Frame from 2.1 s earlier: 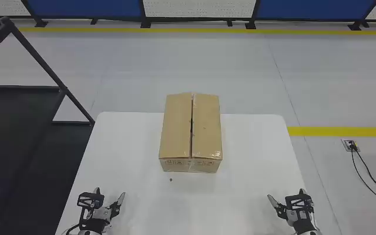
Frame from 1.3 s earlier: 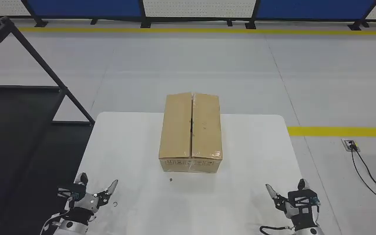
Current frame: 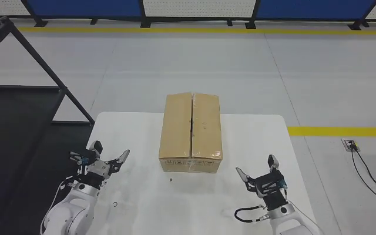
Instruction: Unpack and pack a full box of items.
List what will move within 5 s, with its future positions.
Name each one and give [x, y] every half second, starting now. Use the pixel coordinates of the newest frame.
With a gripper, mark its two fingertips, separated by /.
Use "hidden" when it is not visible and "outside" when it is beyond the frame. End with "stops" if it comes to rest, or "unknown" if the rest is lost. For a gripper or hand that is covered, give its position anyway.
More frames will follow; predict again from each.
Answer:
brown cardboard box: [191, 133] [191, 133] [191, 133] [191, 133] [191, 133] [194, 133] [196, 134] [196, 134] [197, 134] [197, 135] [197, 142]
robot's left gripper: [95, 142]/[130, 152] [95, 141]/[130, 151] [120, 136]/[153, 149] [124, 138]/[156, 151] [133, 143]/[163, 158] [140, 144]/[169, 161] [147, 143]/[176, 162] [147, 143]/[175, 161] [132, 141]/[163, 156] [119, 140]/[152, 152] [101, 138]/[135, 145]
robot's right gripper: [234, 170]/[272, 156] [229, 172]/[267, 155] [210, 176]/[244, 153] [201, 176]/[227, 153] [198, 167]/[221, 145] [201, 162]/[224, 141] [203, 158]/[222, 138] [208, 152]/[222, 138] [214, 145]/[215, 145] [215, 147]/[215, 147] [219, 153]/[219, 153]

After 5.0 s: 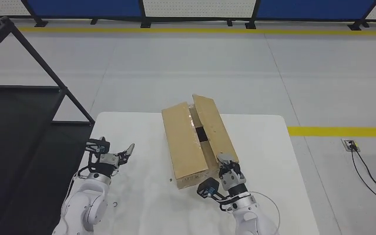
brown cardboard box: [197, 142] [200, 147] [201, 153] [202, 156] [200, 158] [199, 161] [198, 163] stops
robot's left gripper: [101, 138]/[135, 145] [105, 140]/[139, 146] [98, 138]/[133, 141] [102, 137]/[137, 142] [104, 135]/[138, 142] [106, 132]/[139, 141] [110, 125]/[143, 137] [115, 126]/[146, 139] [120, 114]/[149, 132] [128, 116]/[154, 136] [133, 117]/[158, 137]
robot's right gripper: [219, 153]/[219, 153] [226, 157]/[226, 157] [229, 163]/[230, 163] [231, 165]/[231, 165] [229, 169]/[229, 169] [227, 172]/[227, 172] [228, 175]/[229, 174] [225, 192]/[256, 169] [237, 208]/[280, 184] [233, 207]/[271, 182] [229, 200]/[260, 175]

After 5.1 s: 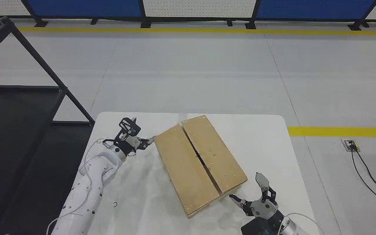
brown cardboard box: [199, 165] [201, 164] [203, 164] [205, 164] [206, 164] [206, 165] [207, 166] [209, 167] [210, 167] [212, 168] [214, 168]
clear tape strip: [183, 120] [182, 120] [182, 121] [180, 121] [179, 122] [178, 123] [177, 124] [175, 125] [173, 126] [170, 128] [169, 128]
robot's left gripper: [133, 118]/[158, 138] [134, 121]/[158, 142] [136, 123]/[160, 145] [138, 126]/[162, 149] [141, 132]/[163, 157] [140, 133]/[162, 158] [140, 138]/[163, 163] [143, 140]/[164, 167] [146, 143]/[167, 171] [153, 148]/[172, 177] [157, 150]/[174, 181]
robot's right gripper: [229, 198]/[259, 173] [234, 187]/[268, 166] [243, 185]/[277, 165] [242, 179]/[275, 160] [254, 166]/[296, 153] [256, 164]/[301, 152] [255, 175]/[290, 154] [260, 185]/[281, 160] [262, 187]/[277, 162] [265, 171]/[281, 160] [266, 165]/[265, 157]

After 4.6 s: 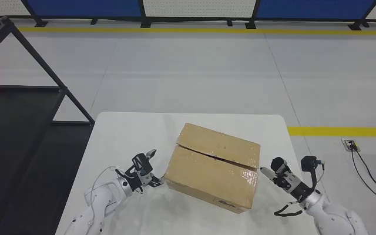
clear tape strip: [169, 128] [168, 128] [168, 129] [167, 129] [163, 133] [158, 137] stops
robot's left gripper: [153, 148]/[172, 178] [157, 151]/[175, 182] [154, 150]/[172, 180] [158, 155]/[175, 187] [161, 159]/[176, 193] [145, 151]/[167, 175] [129, 149]/[149, 166] [132, 146]/[148, 151] [136, 147]/[149, 144] [150, 152]/[159, 141] [157, 148]/[162, 131]
robot's right gripper: [261, 170]/[275, 160] [266, 163]/[265, 156] [264, 161]/[263, 156] [260, 158]/[259, 153] [257, 156]/[256, 151] [274, 152]/[271, 149] [279, 153]/[275, 151] stops

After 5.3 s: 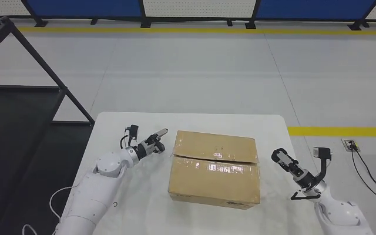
clear tape strip: [158, 137] [162, 144] [159, 149] [153, 154] [152, 157] [152, 159] [154, 159] [153, 160] [151, 161] [147, 163] [144, 164]
robot's left gripper: [162, 146]/[166, 128] [164, 139]/[162, 121] [153, 133]/[144, 121] [142, 142]/[134, 134] [135, 153]/[127, 145] [131, 158]/[123, 148] [146, 162]/[140, 154] [145, 156]/[138, 144] [124, 153]/[113, 144] [119, 158]/[106, 148] [117, 159]/[103, 150]

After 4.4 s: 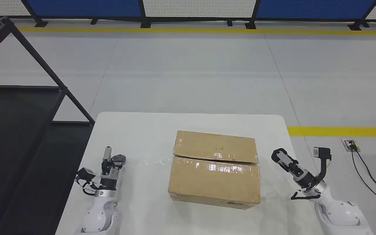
clear tape strip: [148, 163] [145, 163] [142, 164] [137, 164] [134, 163] [133, 163] [133, 163] [133, 163] [133, 163] [129, 163] [121, 162]
robot's left gripper: [120, 156]/[107, 147] [117, 159]/[102, 150] [117, 160]/[103, 151] [100, 163]/[84, 152] [85, 163]/[63, 155] [92, 148]/[71, 142] [111, 150]/[100, 146] [121, 149]/[109, 141] [140, 143]/[124, 129] [153, 148]/[139, 133] [156, 147]/[141, 133]
robot's right gripper: [279, 153]/[275, 151] [279, 153]/[275, 151] [279, 153]/[275, 151] [279, 153]/[275, 151] [279, 153]/[275, 151] [288, 155]/[282, 150] [313, 161]/[288, 154] [302, 161]/[278, 155] [298, 160]/[273, 159] [279, 168]/[264, 166] [279, 173]/[261, 169]

